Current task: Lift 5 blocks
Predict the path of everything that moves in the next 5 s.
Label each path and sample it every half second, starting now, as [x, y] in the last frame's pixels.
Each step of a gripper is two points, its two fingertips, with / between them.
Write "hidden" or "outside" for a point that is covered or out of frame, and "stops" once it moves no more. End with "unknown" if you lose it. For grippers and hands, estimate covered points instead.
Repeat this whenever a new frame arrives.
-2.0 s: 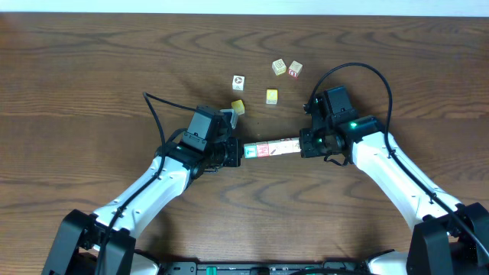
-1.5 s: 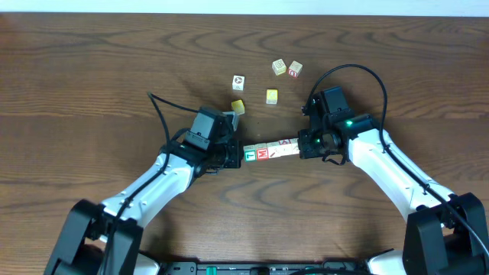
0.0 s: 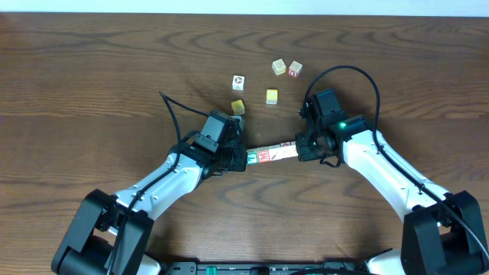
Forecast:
letter block with green side: [251, 157] [251, 158] [251, 159] [252, 163] [252, 165] [251, 163] [251, 162] [251, 164] [250, 166] [251, 168] [253, 169]
block with red M: [263, 154] [263, 157] [263, 160] [263, 162] [263, 164] [262, 162] [262, 161] [261, 163] [261, 165] [263, 168] [265, 169]
white picture block: [275, 153] [275, 155] [275, 158] [275, 160] [274, 162] [273, 161] [274, 159] [273, 161] [272, 164] [274, 168] [276, 168]
block with red A: [287, 150] [287, 153] [286, 155] [286, 158] [286, 160] [285, 159] [285, 157] [284, 159] [283, 163] [286, 167] [288, 168]
white wooden block: [298, 148] [298, 151] [298, 153] [298, 156] [297, 159] [296, 158] [296, 156] [296, 157] [295, 162] [298, 166] [300, 167]
robot's left gripper: [244, 156]/[245, 156] [244, 156]/[245, 156] [244, 157]/[245, 157] [243, 161]/[244, 161] [244, 165]/[245, 165] [239, 162]/[243, 162] [239, 161]/[244, 162] [239, 165]/[243, 165] [238, 167]/[243, 167] [238, 169]/[243, 169] [242, 170]/[246, 171]
robot's right gripper: [304, 149]/[304, 149] [303, 153]/[303, 153] [303, 154]/[303, 154] [303, 158]/[303, 158] [303, 161]/[303, 161] [302, 161]/[302, 161] [302, 155]/[302, 155] [302, 160]/[302, 160] [302, 167]/[303, 167] [304, 175]/[306, 175] [308, 175]/[308, 175]

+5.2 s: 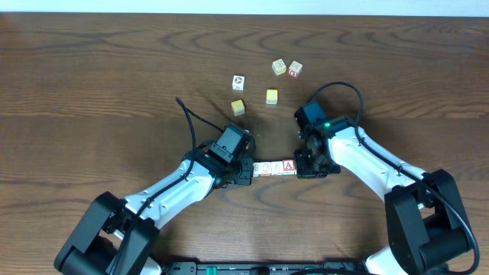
robot's left gripper: [242, 170]/[247, 171] [241, 170]/[247, 171] [238, 166]/[243, 166] [232, 163]/[238, 163] [212, 137]/[220, 138] [107, 91]/[135, 85] [86, 102]/[122, 92] [88, 108]/[124, 99] [80, 87]/[119, 81] [101, 136]/[135, 133] [102, 146]/[135, 142]
robot's right gripper: [309, 174]/[309, 174] [309, 172]/[309, 172] [307, 170]/[307, 170] [311, 174]/[311, 174] [320, 143]/[323, 143] [348, 73]/[384, 80] [350, 77]/[387, 84] stops

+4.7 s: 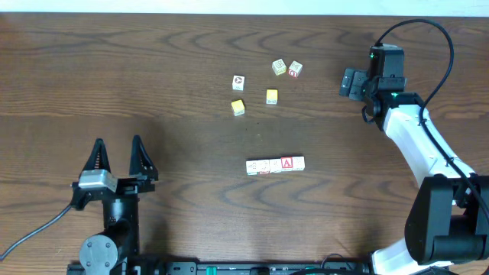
robot's left gripper: [101, 140]/[135, 136] [107, 148]/[138, 143] [125, 159]/[152, 153] stops
robot's right gripper: [350, 77]/[387, 85] [350, 77]/[387, 85] [350, 77]/[387, 85] [350, 78]/[387, 85] [352, 83]/[390, 90] [405, 84]/[458, 97] [423, 128]/[480, 137] [384, 145]/[431, 148] [361, 151]/[403, 153] [357, 155]/[398, 157] [357, 155]/[399, 157]

